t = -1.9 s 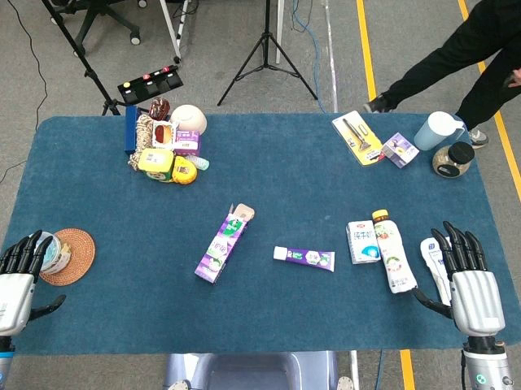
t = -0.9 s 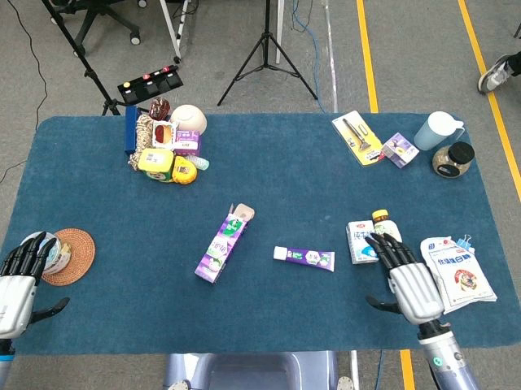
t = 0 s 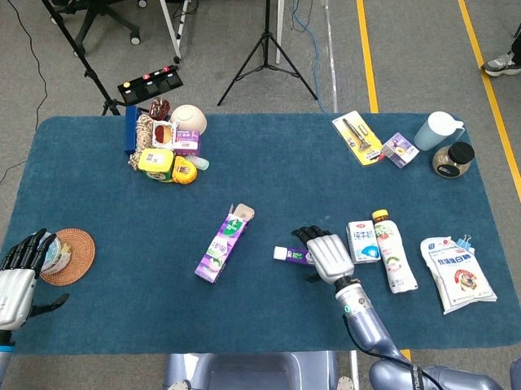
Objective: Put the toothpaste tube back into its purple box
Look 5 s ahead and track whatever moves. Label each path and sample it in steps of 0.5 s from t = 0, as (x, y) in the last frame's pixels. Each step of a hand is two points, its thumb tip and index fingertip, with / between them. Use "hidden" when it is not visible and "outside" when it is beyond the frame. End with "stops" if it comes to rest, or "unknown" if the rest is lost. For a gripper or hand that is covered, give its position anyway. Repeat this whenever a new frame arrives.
purple toothpaste tube: (304, 258) (304, 258) (304, 258) (305, 257) (306, 259) (335, 255) (353, 262) (359, 261) stops
purple toothpaste box: (223, 245) (223, 245) (223, 245) (223, 245) (223, 245) (223, 245) (223, 245) (223, 245) (221, 241) (216, 232) (214, 228)
left robot hand: (68, 294)/(55, 234) (68, 293)/(55, 233) (68, 292)/(53, 232) (69, 292)/(55, 232) (74, 292)/(63, 232) (119, 278)/(116, 218) (175, 283)/(180, 224) (208, 286)/(215, 229) (208, 278)/(215, 222) (190, 257)/(195, 202) (191, 249)/(198, 196)
right robot hand: (306, 279)/(292, 232) (306, 272)/(296, 236) (305, 271)/(296, 241) (305, 268)/(298, 243) (305, 268)/(298, 245) (331, 263)/(326, 241) (348, 270)/(345, 248) (355, 269)/(352, 246) stops

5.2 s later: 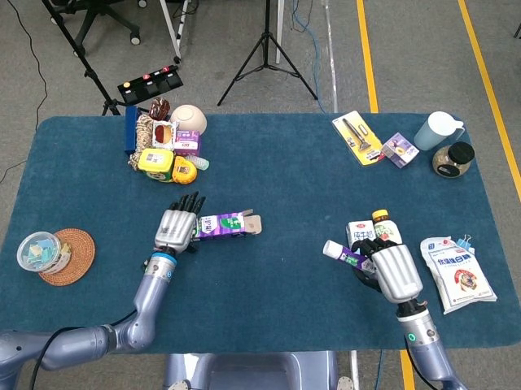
purple toothpaste tube: (359, 262) (360, 262) (361, 264) (348, 264) (331, 259) (339, 258) (340, 266) (331, 271) (323, 271) stops
purple toothpaste box: (214, 227) (212, 228) (209, 224) (207, 222) (218, 240) (233, 248) (242, 250) (249, 249) (254, 250) (256, 252) (259, 254)
left robot hand: (196, 249)/(204, 197) (206, 247)/(212, 212) (202, 240)/(209, 209) (196, 238)/(209, 205) (202, 251)/(222, 222) (212, 256)/(236, 229) (221, 258)/(246, 232) (228, 256)/(253, 230) (233, 257)/(258, 230) (234, 259)/(259, 232) (237, 261)/(262, 234)
right robot hand: (354, 270)/(352, 247) (355, 271)/(353, 247) (354, 272)/(353, 249) (345, 272)/(338, 249) (331, 267)/(319, 242) (339, 266)/(325, 241) (340, 275)/(328, 251) (331, 280)/(319, 256) (323, 279)/(311, 255) (321, 277)/(308, 253) (319, 277)/(306, 253)

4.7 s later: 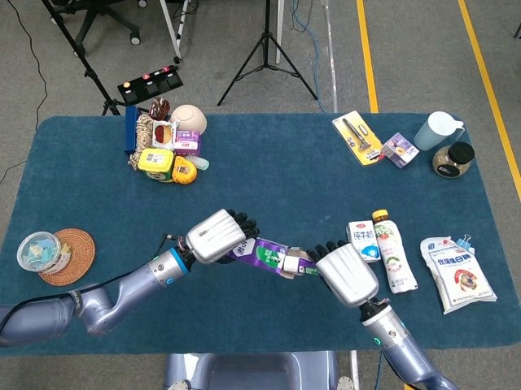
purple toothpaste tube: (321, 269) (322, 268) (321, 266) (313, 266) (303, 265) (300, 263) (299, 259) (293, 253) hidden hidden hidden
purple toothpaste box: (256, 252) (261, 255) (266, 257) (271, 258) (265, 258) (264, 257) (264, 256) (264, 253) (264, 246) (262, 244) (257, 240)
left robot hand: (234, 259)/(259, 232) (239, 261)/(264, 235) (245, 262)/(269, 236) (251, 266)/(273, 238) (252, 266)/(275, 239) (254, 267)/(275, 240) (256, 267)/(275, 240) (260, 267)/(271, 236) (259, 259)/(266, 226) (256, 258)/(266, 225) (252, 255)/(264, 223)
right robot hand: (321, 276)/(308, 253) (317, 277)/(305, 254) (313, 277)/(300, 256) (299, 276)/(292, 255) (291, 275)/(281, 255) (297, 254)/(276, 252) (301, 235)/(280, 238) (302, 228)/(282, 213) (309, 221)/(282, 202) (296, 220)/(265, 208) (289, 217)/(254, 211)

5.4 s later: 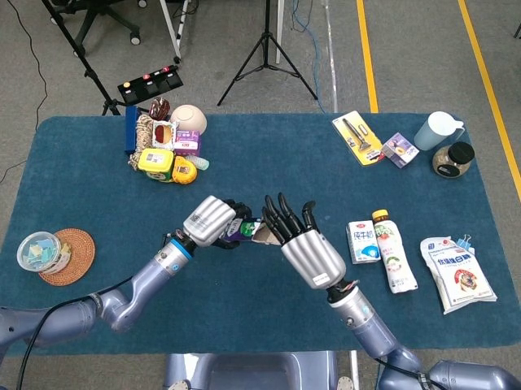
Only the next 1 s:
purple toothpaste box: (241, 229) (226, 223) (231, 223)
left robot hand: (239, 244)/(251, 214) (218, 233)/(235, 206) (214, 235)/(243, 192)
right robot hand: (313, 202)/(281, 193) (370, 181)/(346, 168) (397, 179)/(377, 164)

